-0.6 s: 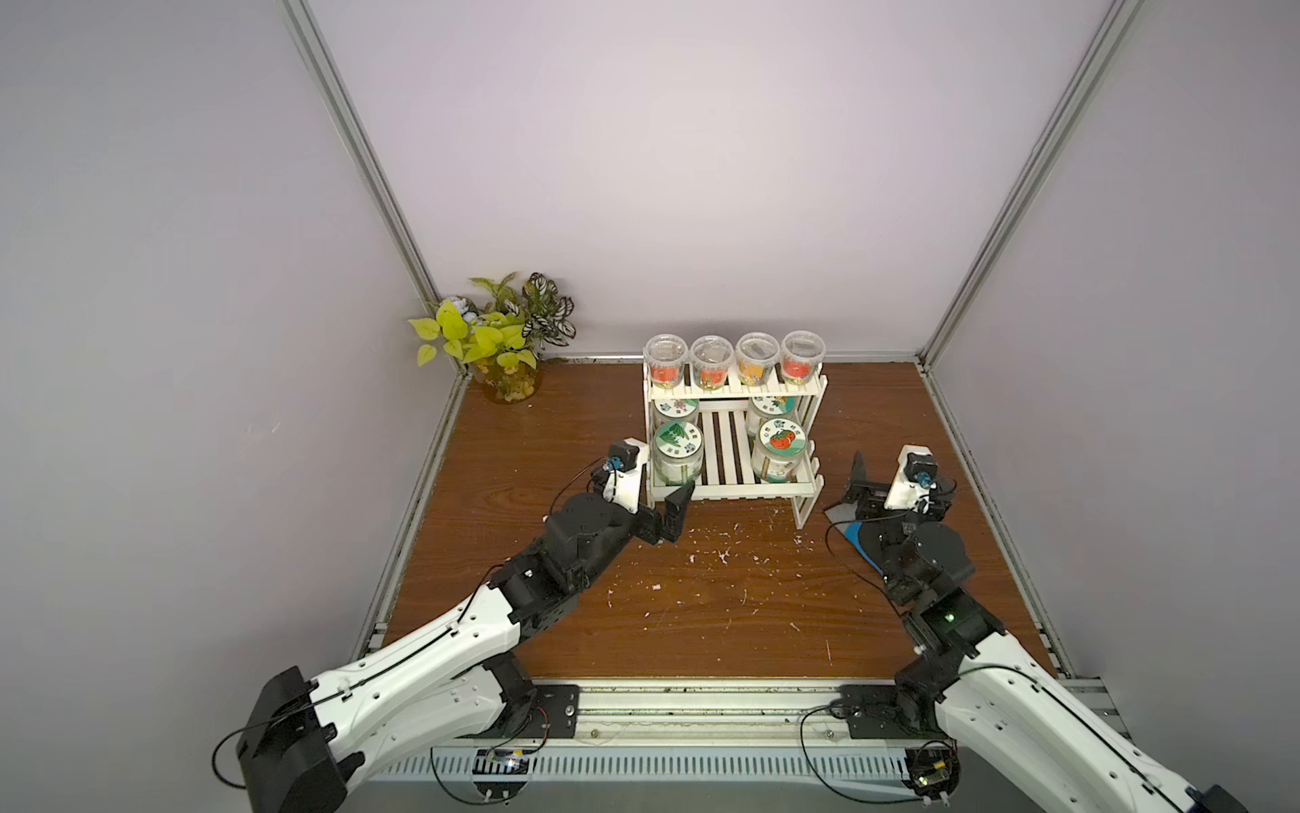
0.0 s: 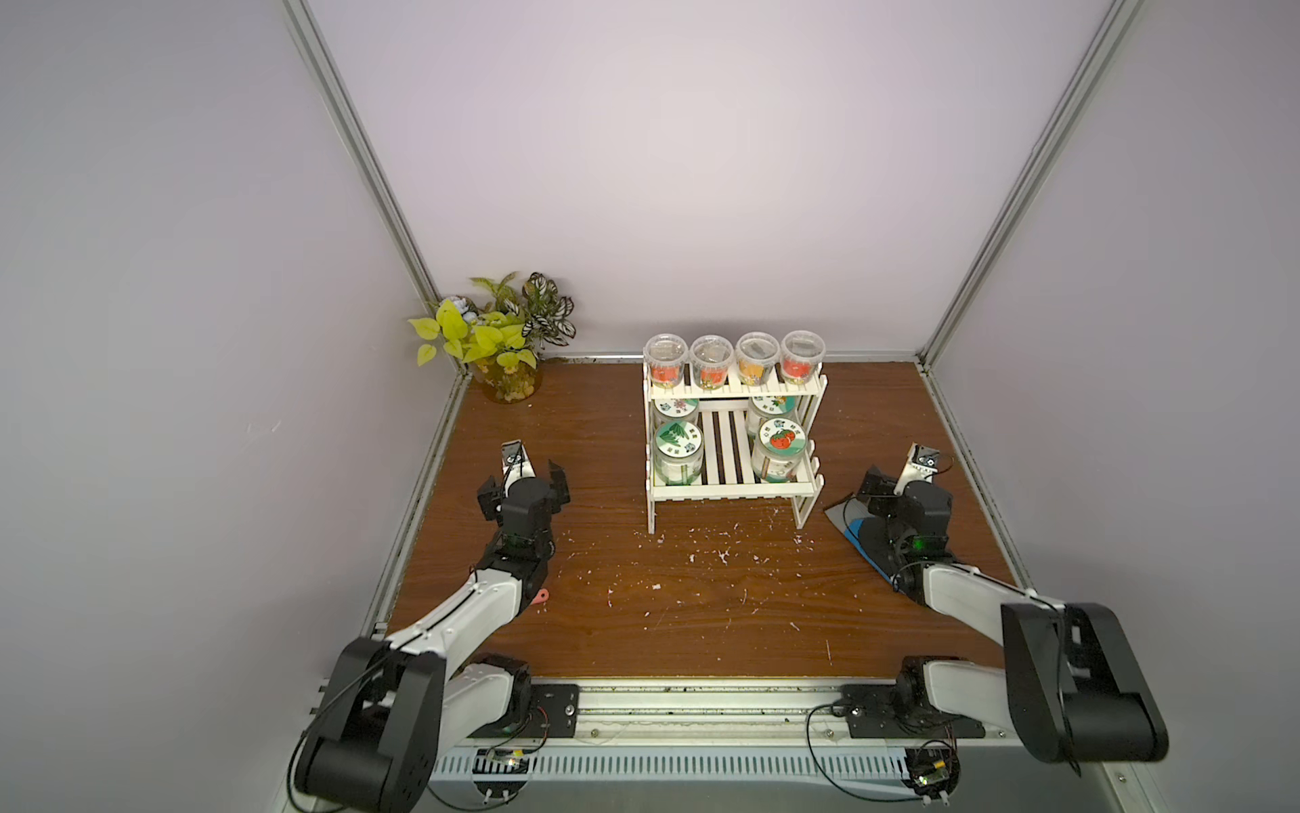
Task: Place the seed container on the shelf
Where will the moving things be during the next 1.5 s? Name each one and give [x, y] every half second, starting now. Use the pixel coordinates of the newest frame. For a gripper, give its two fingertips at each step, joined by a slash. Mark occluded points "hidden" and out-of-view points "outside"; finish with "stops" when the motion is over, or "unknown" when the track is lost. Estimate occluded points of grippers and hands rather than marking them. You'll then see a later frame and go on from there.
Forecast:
robot's right gripper: [872, 466]/[922, 480] [849, 464]/[897, 468] [846, 472]/[895, 474] [840, 477]/[889, 475]

